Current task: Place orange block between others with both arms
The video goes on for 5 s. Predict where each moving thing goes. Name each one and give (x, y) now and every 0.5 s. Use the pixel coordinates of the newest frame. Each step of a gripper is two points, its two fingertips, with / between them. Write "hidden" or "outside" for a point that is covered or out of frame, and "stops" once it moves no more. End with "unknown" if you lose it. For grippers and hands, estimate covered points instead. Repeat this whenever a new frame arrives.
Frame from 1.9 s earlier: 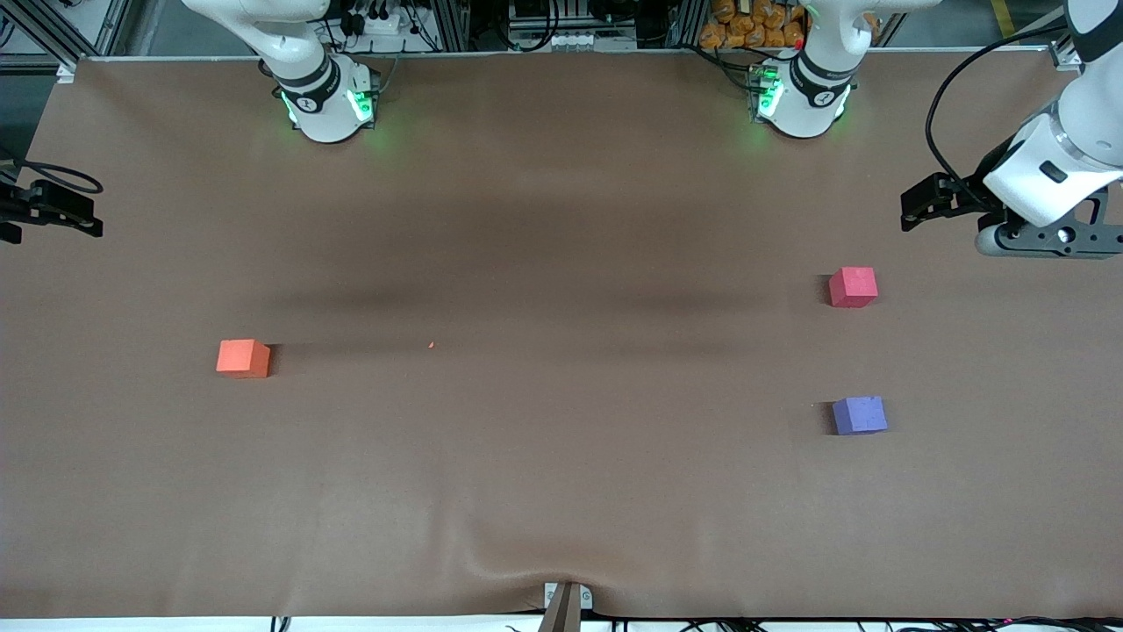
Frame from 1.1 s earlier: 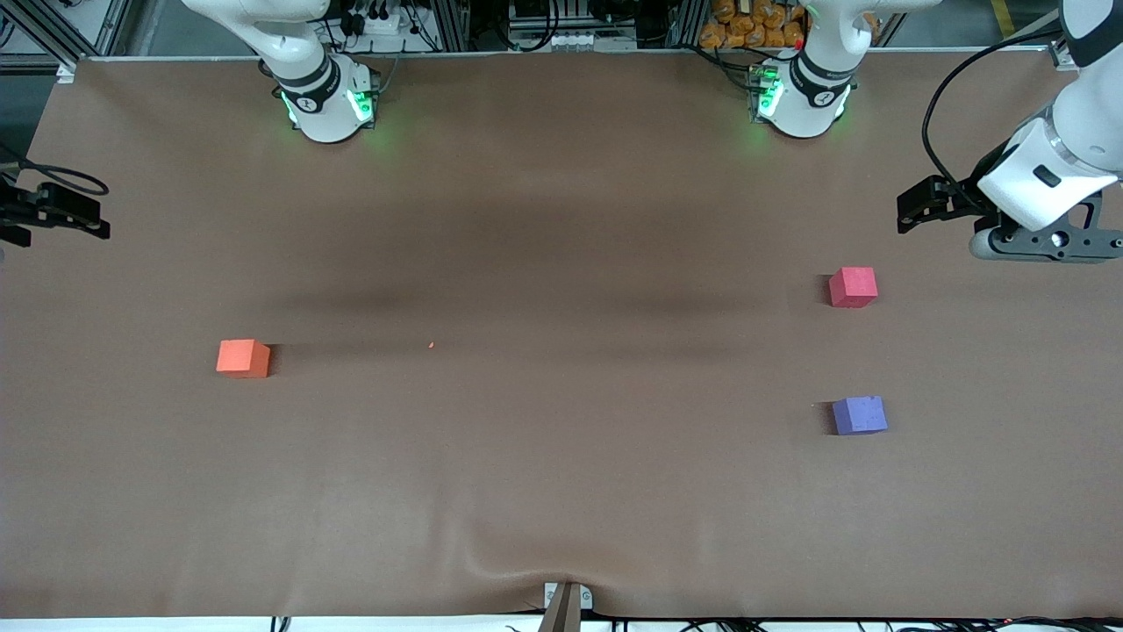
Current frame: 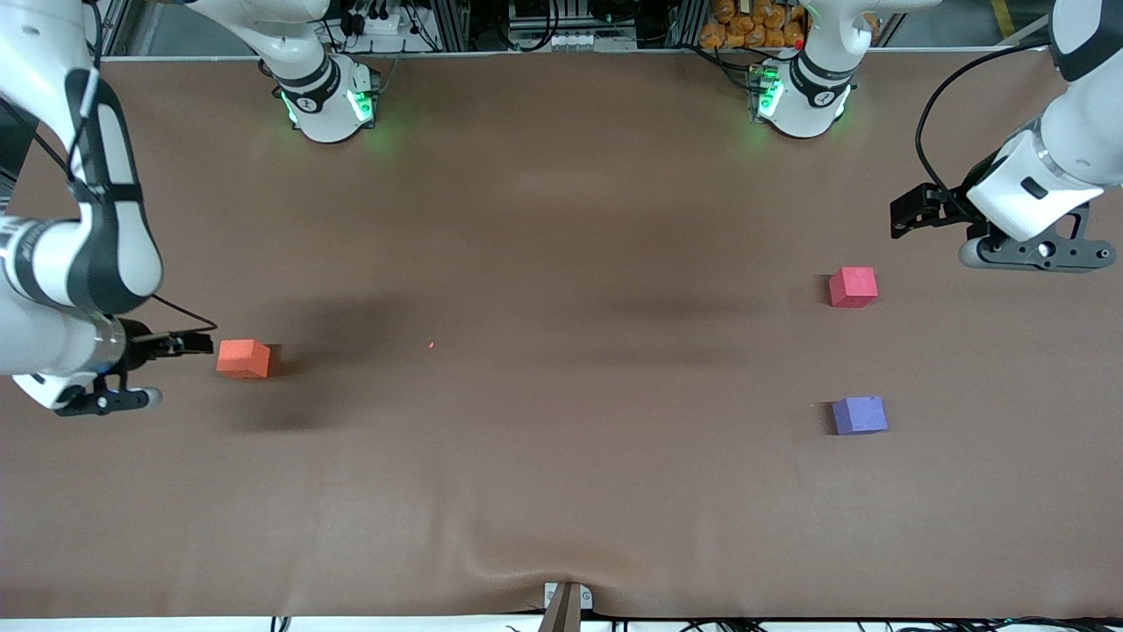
orange block: (244, 358) (244, 358) (244, 358) (244, 358) (244, 358) (244, 358) (234, 375) (260, 381) (365, 365) (441, 346) (517, 326)
robot's left gripper: (895, 233)/(965, 236) (893, 236)/(962, 240) (894, 238)/(963, 241) (893, 241)/(960, 244) (889, 243)/(957, 246) (888, 243)/(956, 246) (887, 243)/(955, 246) (875, 250)/(940, 251) (851, 261)/(914, 261) (829, 288)/(889, 284) (798, 304)/(856, 296)
robot's right gripper: (155, 352)/(207, 346) (176, 375)/(225, 370) (189, 371)/(235, 368) (210, 371)/(257, 370) (215, 363)/(260, 363) (220, 362)/(260, 362) (216, 380)/(245, 381) (235, 391)/(266, 393) (349, 366)/(380, 370) (425, 336)/(458, 337) (508, 324)/(541, 323)

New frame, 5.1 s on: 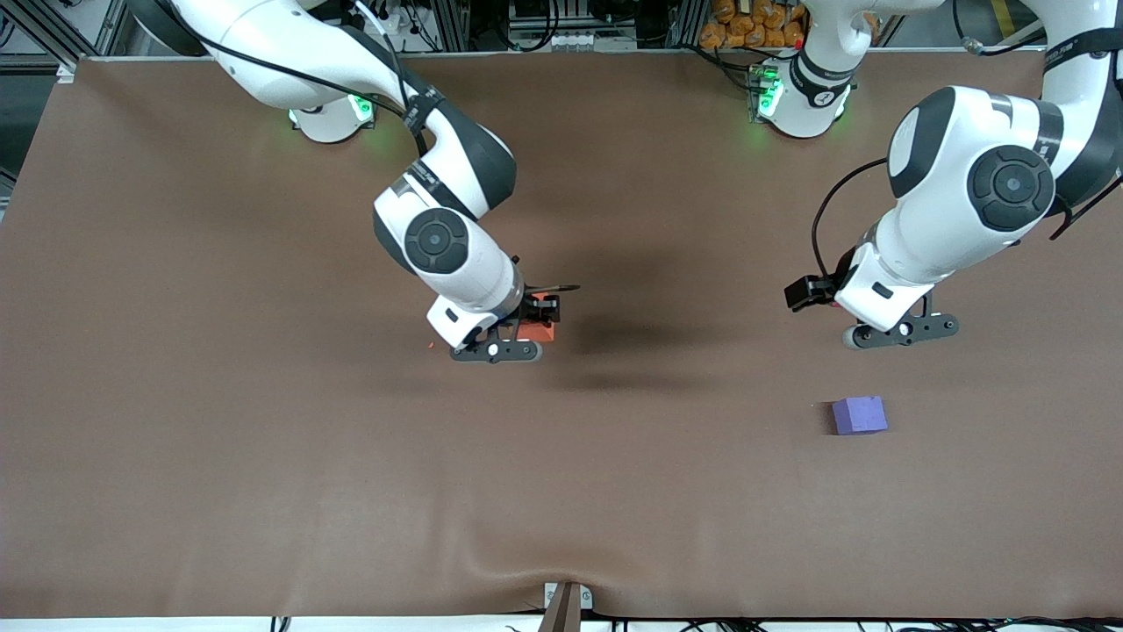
orange block: (535, 321) (545, 351) (554, 381) (558, 393) stops
robot's left gripper: (795, 306)/(852, 298) (780, 325)/(835, 312) (737, 347)/(789, 332) (690, 387)/(736, 364) (641, 419)/(682, 392) (583, 417)/(626, 399) (545, 409)/(592, 398) (534, 398)/(581, 393) stops
robot's right gripper: (514, 322)/(547, 320) (528, 323)/(564, 322) (526, 329)/(568, 328) (524, 331)/(568, 330) (483, 361)/(535, 363) (310, 386)/(367, 401) (151, 341)/(216, 355) (55, 326)/(118, 345) (52, 314)/(110, 333) (1, 277)/(70, 293) (38, 285)/(108, 295)

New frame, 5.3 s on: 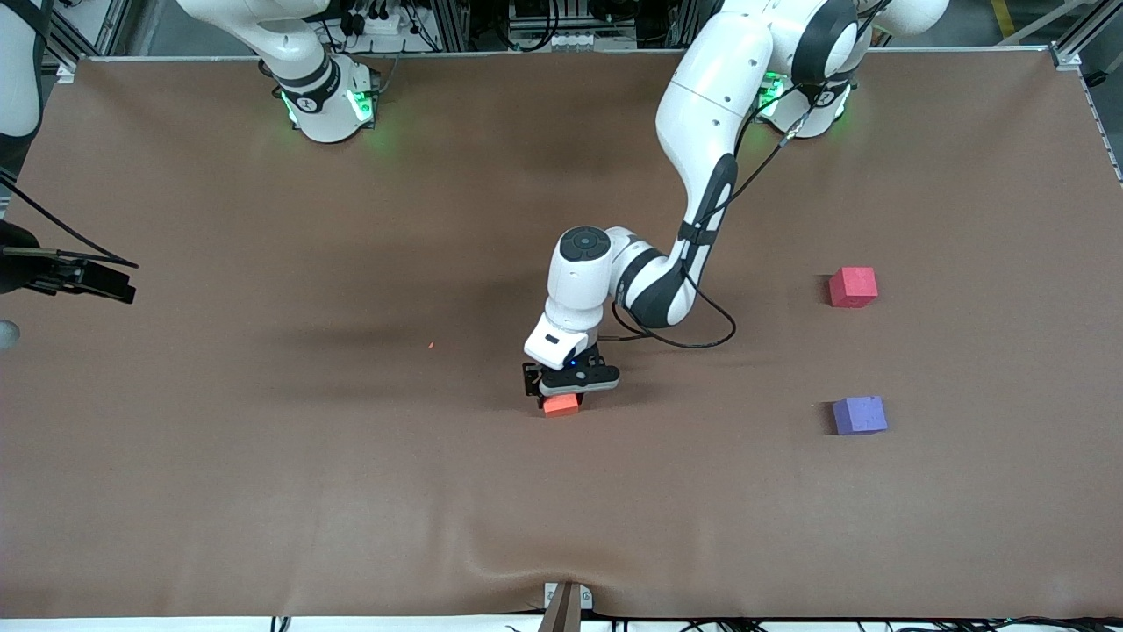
orange block: (560, 393) (569, 403) (585, 411) (645, 407) (718, 387) (786, 365) (835, 347) (852, 340) (851, 344) (855, 352) (859, 356)
robot's left gripper: (539, 403)/(575, 399) (544, 410)/(569, 404) (572, 423)/(598, 414) (628, 425)/(653, 416) (706, 397)/(733, 390) (768, 370)/(796, 368) (830, 354)/(858, 355) (837, 343)/(863, 342) (839, 351)/(864, 349) (841, 360)/(866, 359) (848, 367)/(872, 364)
robot's right gripper: (59, 288)/(128, 295) (48, 286)/(117, 295) (45, 286)/(113, 295) (52, 284)/(120, 291) (53, 274)/(121, 279) (36, 266)/(107, 270) (35, 269)/(106, 274) (66, 287)/(134, 289) (91, 285)/(158, 282) (73, 263)/(142, 260) (65, 247)/(135, 244)

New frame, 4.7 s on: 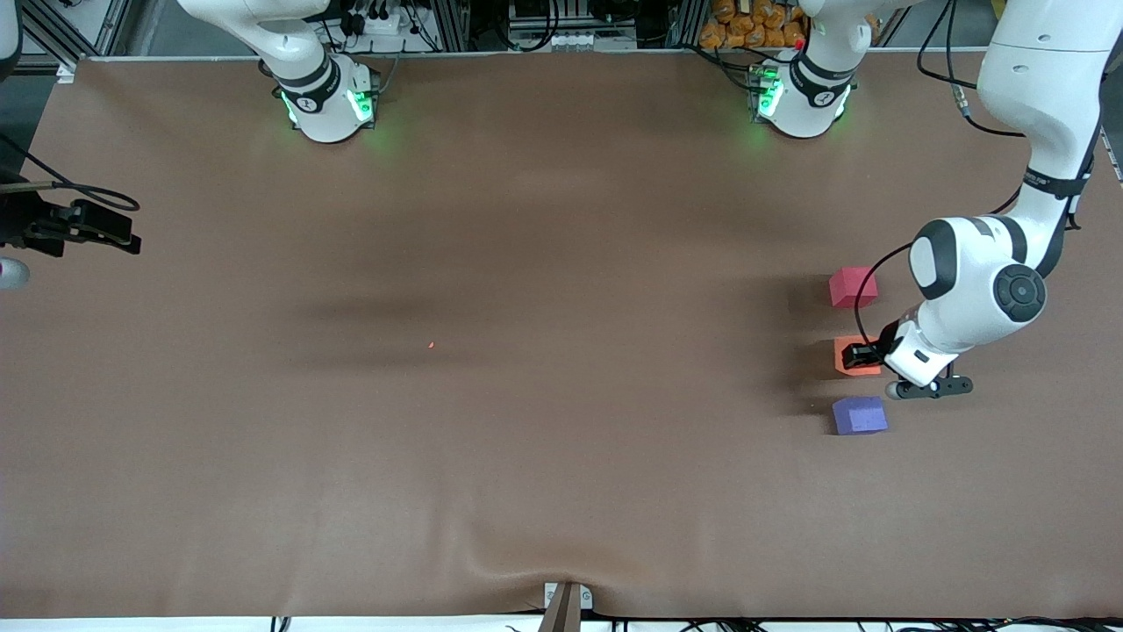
robot's left gripper: (846, 365)/(871, 362) (846, 367)/(874, 364) (841, 365)/(877, 361) (841, 367)/(884, 363) (859, 353)/(907, 350) (895, 342)/(952, 340) (895, 311)/(961, 316) (926, 249)/(999, 255) (952, 208)/(1031, 216) (941, 205)/(1018, 214) (941, 207)/(1018, 214)

